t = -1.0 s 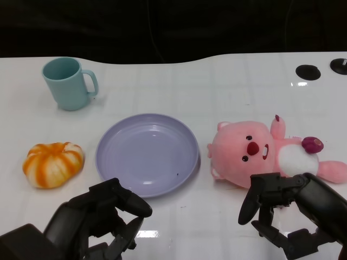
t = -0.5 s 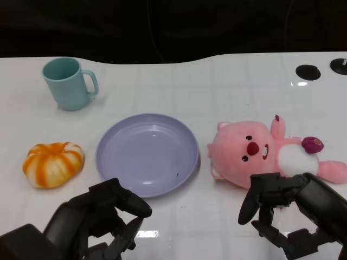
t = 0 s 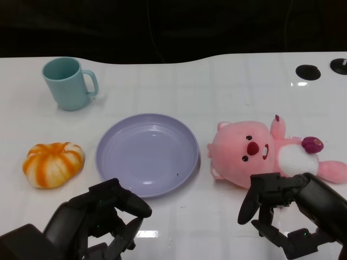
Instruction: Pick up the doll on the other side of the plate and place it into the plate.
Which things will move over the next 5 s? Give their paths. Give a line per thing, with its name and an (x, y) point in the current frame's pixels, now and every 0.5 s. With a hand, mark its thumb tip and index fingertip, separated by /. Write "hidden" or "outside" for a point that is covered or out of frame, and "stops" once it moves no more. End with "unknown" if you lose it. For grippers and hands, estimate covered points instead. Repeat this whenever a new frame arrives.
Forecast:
pink plush doll: (267, 158) (267, 158) (267, 158) (267, 158) (267, 158) (267, 158) (267, 157) (268, 155) (266, 148) (264, 144) (264, 144)
left robot hand: (142, 218)/(150, 213) (142, 218)/(150, 213) (142, 218)/(150, 213) (146, 217)/(155, 213) (152, 216)/(162, 211) (152, 216)/(164, 213) (156, 217)/(168, 213) (155, 217)/(169, 214) (155, 220)/(170, 217) (158, 225)/(170, 221) (162, 228)/(169, 221)
right robot hand: (252, 222)/(240, 223) (252, 218)/(233, 212) (256, 200)/(237, 156) (274, 189)/(265, 115) (291, 184)/(279, 108) (291, 177)/(277, 113) (286, 175)/(275, 131) (277, 168)/(275, 137) (271, 158)/(275, 132) (267, 158)/(273, 126) (268, 159)/(272, 125)

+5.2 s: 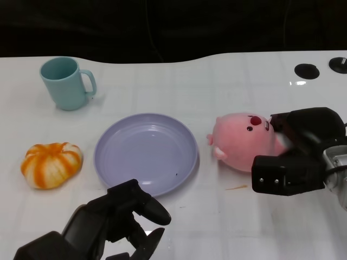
pink plush doll: (264, 144) (262, 133) (247, 115) (201, 116) (149, 122) (149, 135) (156, 144) stops
left robot hand: (163, 229)/(169, 222) (153, 225)/(161, 220) (153, 227)/(161, 220) (156, 229)/(163, 222) (159, 231)/(165, 224) (161, 232)/(166, 224) (163, 233)/(167, 224) (166, 231)/(170, 223) (166, 231)/(172, 224) (167, 232)/(174, 226) (160, 227)/(171, 224)
right robot hand: (268, 159)/(272, 125) (272, 145)/(276, 117) (259, 126)/(261, 98) (217, 125)/(216, 96) (169, 129)/(164, 100) (163, 129)/(149, 99) (164, 132)/(140, 91) (175, 144)/(153, 94) (207, 162)/(187, 132) (256, 188)/(241, 193) (285, 222)/(272, 227)

